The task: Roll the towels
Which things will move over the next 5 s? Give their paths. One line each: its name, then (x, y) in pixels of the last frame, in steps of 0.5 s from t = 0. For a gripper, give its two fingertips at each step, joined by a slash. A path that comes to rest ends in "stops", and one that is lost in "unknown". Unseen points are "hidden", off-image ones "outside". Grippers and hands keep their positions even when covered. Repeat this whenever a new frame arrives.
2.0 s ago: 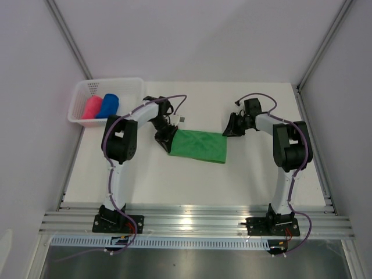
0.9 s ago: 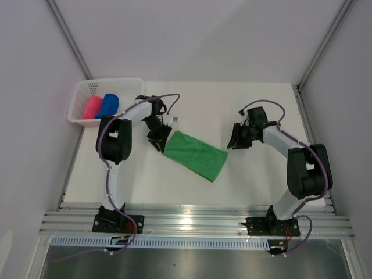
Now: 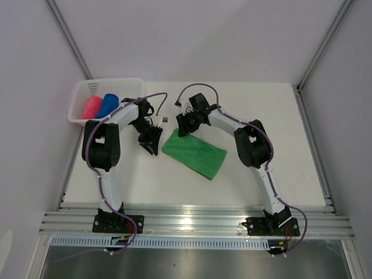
green towel: (195, 154) (192, 151) (192, 151) (198, 153) (205, 155) (211, 156) (211, 156) (211, 156) (211, 156) (211, 155) (212, 153)
robot's left gripper: (154, 154)/(157, 155) (154, 154)/(157, 155) (152, 152)/(155, 153) (152, 152)/(155, 153) (152, 151)/(155, 151) (186, 156)/(188, 158) (184, 171)/(187, 175) (185, 173)/(188, 177) (185, 169)/(189, 173) (187, 168)/(191, 173) (189, 174)/(189, 174)
robot's right gripper: (179, 137)/(184, 134) (176, 133)/(181, 130) (174, 130)/(179, 127) (177, 130)/(177, 130) (226, 129)/(226, 129) (232, 137)/(234, 138) (232, 132)/(236, 133) (232, 135)/(237, 136) (234, 136)/(239, 137) (231, 138)/(236, 139) (233, 136)/(233, 136)

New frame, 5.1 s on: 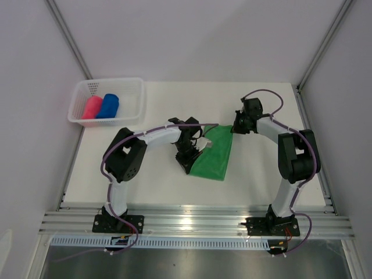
green towel: (212, 153) (212, 152) (212, 152) (213, 155) (218, 169) (218, 170) (215, 168) (213, 168) (210, 168) stops
robot's left gripper: (189, 174)/(189, 174) (188, 173)/(189, 175) (191, 138)/(196, 142) (191, 134)/(197, 138) (193, 138)/(198, 141) (189, 140)/(194, 143) (169, 126)/(176, 129) (170, 130)/(176, 133) (186, 149)/(192, 152) (186, 148)/(191, 151) (187, 149)/(188, 149)
robot's right gripper: (232, 131)/(232, 131) (231, 132)/(236, 133) (224, 159)/(229, 160) (221, 176)/(222, 176) (228, 192)/(232, 193) (223, 146)/(229, 147) (212, 141)/(214, 141) (189, 142)/(193, 143) (212, 143)/(217, 144) (226, 176)/(231, 177) (226, 184)/(232, 185)

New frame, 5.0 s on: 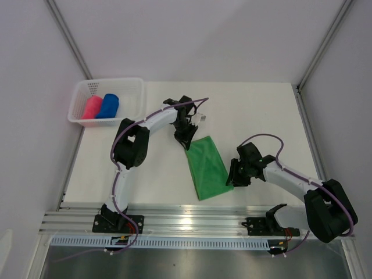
robot's left gripper: (188, 149)/(188, 149) (185, 148)/(185, 148) (184, 147)/(185, 147) (184, 147)/(185, 148) (184, 147)/(185, 148) (184, 148)/(184, 148) (184, 147)/(185, 147) (183, 143)/(185, 145) (192, 158)/(194, 163) (192, 186)/(191, 194) (202, 193)/(199, 206)
robot's right gripper: (226, 184)/(232, 185) (229, 186)/(229, 186) (226, 176)/(232, 177) (213, 138)/(218, 138) (208, 136)/(212, 136) (210, 138)/(210, 138) (213, 134)/(213, 134) (221, 135)/(226, 136) (234, 173)/(234, 173) (226, 185)/(226, 185) (235, 166)/(237, 166)

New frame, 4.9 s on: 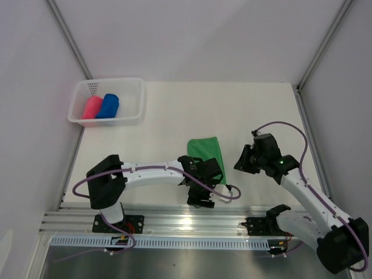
green towel: (207, 167) (207, 166) (206, 166) (202, 165) (198, 165) (198, 165) (197, 165) (196, 168) (196, 172) stops
robot's left gripper: (202, 194)/(198, 207) (202, 187)/(200, 199) (198, 190)/(198, 190) (187, 182)/(187, 182) (187, 181)/(187, 181) (186, 182)/(186, 182) (186, 182)/(186, 182) (182, 180)/(182, 180) (177, 181)/(176, 189) (177, 186)/(177, 186) (177, 187)/(177, 188)
robot's right gripper: (234, 167)/(237, 168) (239, 165)/(242, 166) (235, 159)/(238, 158) (222, 162)/(226, 159) (206, 187)/(208, 180) (203, 193)/(206, 184) (202, 191)/(203, 185) (196, 190)/(196, 190) (200, 196)/(200, 196) (199, 194)/(199, 194) (202, 192)/(202, 192)

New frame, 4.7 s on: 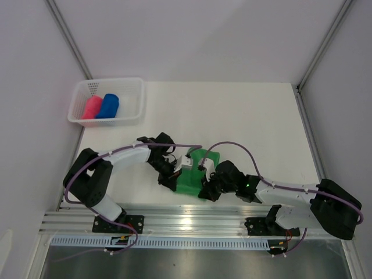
robot's left gripper: (176, 190)/(176, 190) (177, 180)/(178, 182) (176, 171)/(177, 175) (184, 180)/(184, 186) (185, 176)/(185, 182) (186, 179)/(186, 182) (185, 178)/(185, 182) (185, 179)/(185, 182) (183, 175)/(184, 184) (184, 177)/(183, 188) (186, 175)/(184, 183)
robot's right gripper: (199, 195)/(199, 195) (206, 192)/(206, 192) (206, 190)/(206, 190) (204, 187)/(204, 187) (203, 187)/(206, 186) (210, 180)/(215, 178) (215, 179)/(215, 179) (202, 183)/(202, 183) stops

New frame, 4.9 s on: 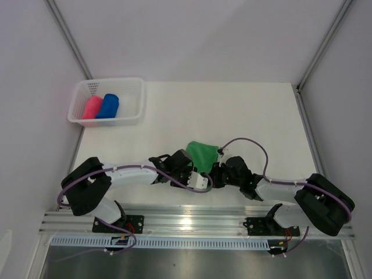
green towel: (199, 166) (197, 167) (193, 171) (190, 173) (190, 173) (190, 173) (191, 175) (190, 181) (189, 181) (189, 176) (189, 174)
robot's left gripper: (186, 175)/(184, 183) (182, 180)/(182, 180) (179, 185)/(179, 185) (178, 187)/(178, 187) (178, 187)/(178, 187) (178, 187)/(178, 188) (176, 185)/(175, 191) (173, 190)/(173, 191) (173, 183)/(174, 188) (172, 172)/(173, 179) (178, 169)/(179, 177)
robot's right gripper: (203, 180)/(203, 180) (201, 181)/(203, 180) (198, 192)/(201, 185) (198, 189)/(201, 180) (198, 198)/(200, 187) (198, 194)/(201, 185) (199, 192)/(199, 192) (199, 194)/(199, 194) (201, 195)/(201, 195) (200, 187)/(200, 187) (199, 183)/(199, 183)

